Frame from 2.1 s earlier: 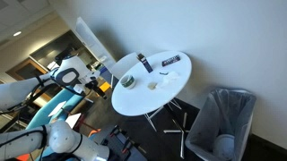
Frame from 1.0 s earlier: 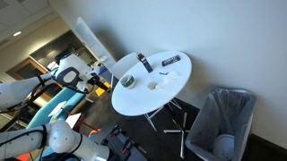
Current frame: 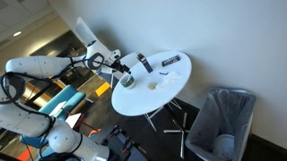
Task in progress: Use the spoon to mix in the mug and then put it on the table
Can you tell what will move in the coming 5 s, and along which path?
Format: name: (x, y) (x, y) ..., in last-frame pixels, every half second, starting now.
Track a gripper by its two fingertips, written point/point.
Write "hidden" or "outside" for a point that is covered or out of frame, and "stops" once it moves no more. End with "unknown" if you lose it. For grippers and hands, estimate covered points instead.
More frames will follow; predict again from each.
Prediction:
white plastic spoon: (129, 79) (129, 79) (129, 79) (129, 79) (129, 79) (129, 79) (129, 79) (128, 79) (127, 77) (126, 75) (126, 74)
gripper: (130, 73)/(123, 72) (131, 73)/(125, 72) (133, 70)/(126, 71) (136, 71)/(129, 71) (135, 71)/(128, 71) (133, 73)/(127, 72) (132, 74)/(128, 74) (131, 74)/(130, 74) (129, 71)/(129, 71) (126, 67)/(126, 67) (125, 66)/(124, 66)

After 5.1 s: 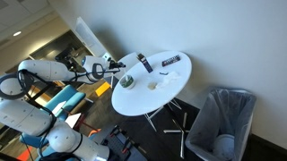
white plastic spoon: (126, 74) (126, 75) (126, 77) (125, 78) (125, 78) (125, 79) (126, 80) (127, 79) (126, 80) (126, 79) (125, 77)
gripper: (125, 66)/(124, 66) (127, 67)/(126, 67) (127, 70)/(126, 70) (126, 70)/(125, 70) (125, 71)/(125, 71) (125, 72)/(124, 73) (127, 73)/(126, 73) (127, 72)/(127, 72) (125, 73)/(125, 74) (125, 72)/(125, 72) (124, 68)/(124, 68)

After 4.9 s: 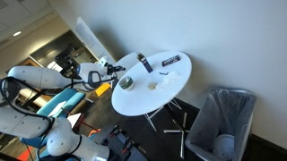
white plastic spoon: (126, 77) (124, 75) (123, 73) (122, 70) (123, 66) (126, 65) (127, 71) (126, 82) (127, 87) (130, 95) (132, 99)
gripper: (125, 69)/(124, 69) (122, 63)/(121, 63) (119, 64)/(119, 64) (122, 63)/(121, 63) (122, 57)/(121, 57) (123, 56)/(123, 56) (128, 63)/(127, 63) (129, 75)/(129, 75) (132, 81)/(131, 80) (137, 90)/(136, 89) (137, 93)/(136, 91)

